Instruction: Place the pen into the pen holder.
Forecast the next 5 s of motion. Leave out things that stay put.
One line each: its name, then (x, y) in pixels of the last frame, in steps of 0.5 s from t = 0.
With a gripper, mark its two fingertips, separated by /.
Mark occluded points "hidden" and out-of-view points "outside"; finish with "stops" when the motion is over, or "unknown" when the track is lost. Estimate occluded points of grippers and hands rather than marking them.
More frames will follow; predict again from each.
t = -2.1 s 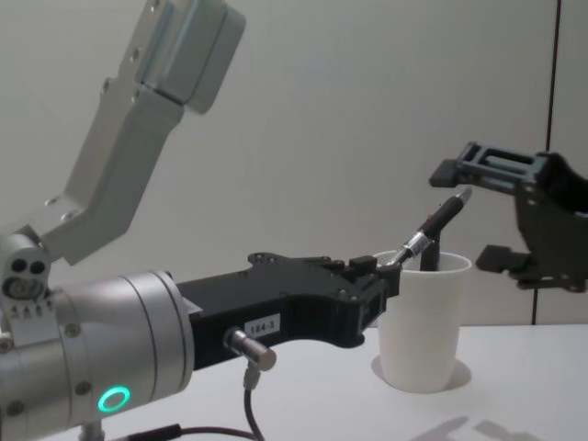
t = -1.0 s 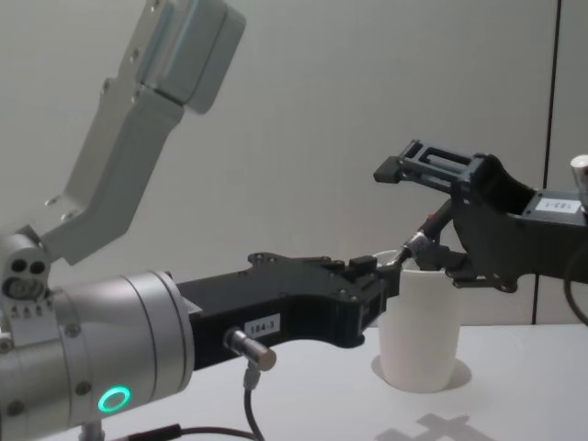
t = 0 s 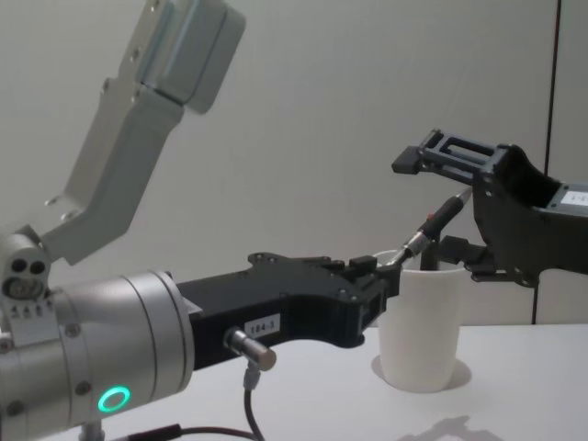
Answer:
black and silver pen: (413, 245) (413, 245) (413, 245) (413, 245) (413, 245) (413, 245) (413, 241) (413, 237) (413, 234) stops
left gripper: (370, 263)/(393, 273) (370, 263)/(393, 273) (370, 263)/(393, 273) (370, 263)/(393, 273) (370, 263)/(393, 273) (370, 263)/(393, 273) (370, 262)/(393, 273) (370, 262)/(393, 272) (368, 261)/(397, 273) (354, 257)/(415, 280) (340, 254)/(434, 288)
right gripper: (397, 165)/(438, 252) (397, 166)/(439, 251) (398, 166)/(440, 251) (400, 166)/(441, 251) (408, 162)/(448, 249) (416, 161)/(453, 245) (422, 171)/(450, 232) (428, 182)/(446, 219) (433, 190)/(444, 209) stops

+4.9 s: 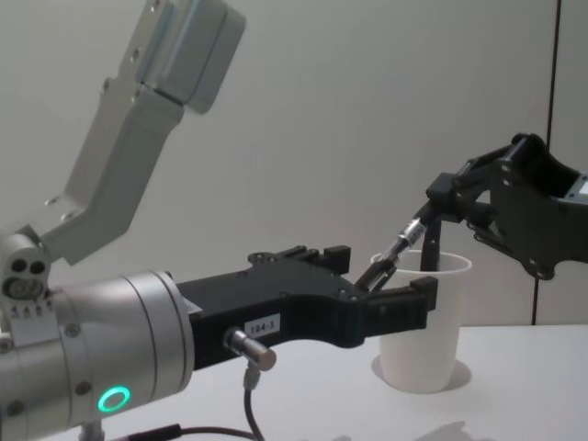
black and silver pen: (411, 232) (424, 227) (460, 213) (482, 181) (485, 159) (480, 152) (472, 155) (461, 170) (450, 196) (441, 225) (438, 282)
right gripper: (432, 190)/(443, 209) (445, 186)/(456, 204) (489, 164)/(499, 183) (516, 129)/(526, 147) (516, 107)/(526, 123) (507, 101)/(517, 115) (491, 101)/(504, 108) (471, 116)/(485, 119) (454, 141)/(469, 144) (441, 170)/(456, 170) (421, 184)/(459, 181)

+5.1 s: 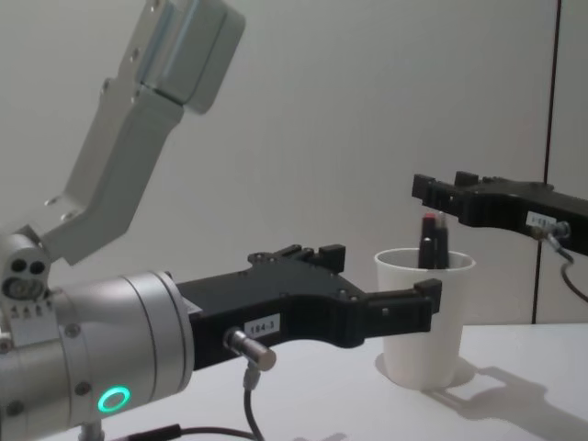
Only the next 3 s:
left gripper: (338, 253)/(435, 289) (338, 253)/(435, 289) (313, 242)/(406, 276) (288, 231)/(377, 263) (229, 201)/(315, 231) (208, 190)/(294, 219) (207, 190)/(293, 218)
right gripper: (417, 186)/(460, 182) (413, 180)/(481, 175) (437, 184)/(509, 181) (461, 188)/(537, 186) (490, 225)/(573, 215) (505, 241)/(586, 229) (505, 241)/(586, 229)

